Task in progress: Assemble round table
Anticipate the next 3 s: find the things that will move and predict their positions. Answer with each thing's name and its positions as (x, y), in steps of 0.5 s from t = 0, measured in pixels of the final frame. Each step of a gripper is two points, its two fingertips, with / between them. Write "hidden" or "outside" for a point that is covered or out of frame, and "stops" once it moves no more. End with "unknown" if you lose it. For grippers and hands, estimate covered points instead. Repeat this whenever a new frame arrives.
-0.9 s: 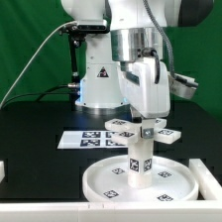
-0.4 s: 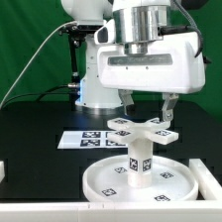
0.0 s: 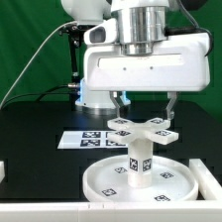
gripper: (128, 117)/(164, 119) (124, 124)/(164, 122) (123, 127)/(162, 126) (125, 134)/(164, 133) (129, 134)/(155, 135) (131, 132)/(153, 137) (132, 132)/(151, 137)

